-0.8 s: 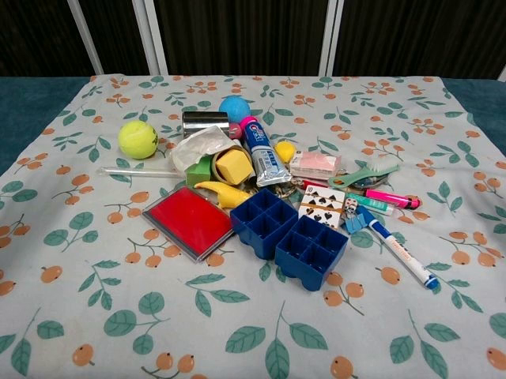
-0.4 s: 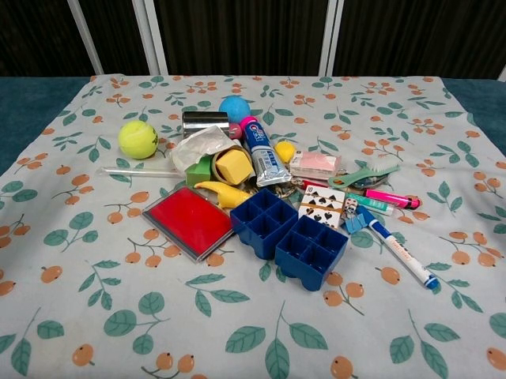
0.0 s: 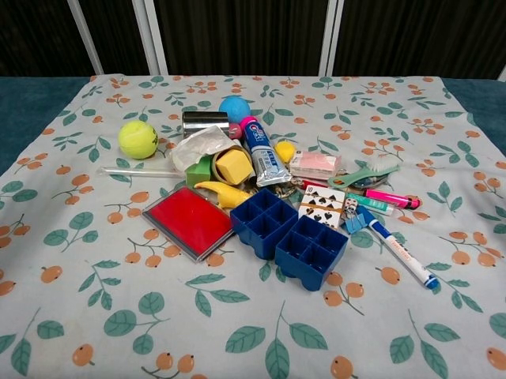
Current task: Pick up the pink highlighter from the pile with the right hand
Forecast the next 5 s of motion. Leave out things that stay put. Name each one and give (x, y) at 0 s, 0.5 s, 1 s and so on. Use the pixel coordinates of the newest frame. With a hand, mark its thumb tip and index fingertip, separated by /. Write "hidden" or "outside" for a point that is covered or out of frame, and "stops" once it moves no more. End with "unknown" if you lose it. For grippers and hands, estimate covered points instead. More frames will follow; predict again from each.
right robot hand: outside outside outside (448, 172)/(438, 137) (418, 196)/(414, 165) (402, 205)/(400, 178) (397, 199)/(395, 182) (396, 196)/(392, 186) (399, 204)/(394, 191) (398, 208)/(397, 195) (397, 205)/(399, 192)

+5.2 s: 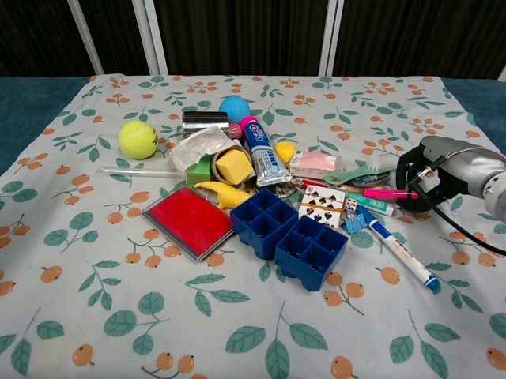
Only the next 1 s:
pink highlighter: (391, 194) (404, 147) (450, 70)
right robot hand: (397, 202)/(400, 189) (411, 154)/(414, 141) (460, 81)/(470, 62)

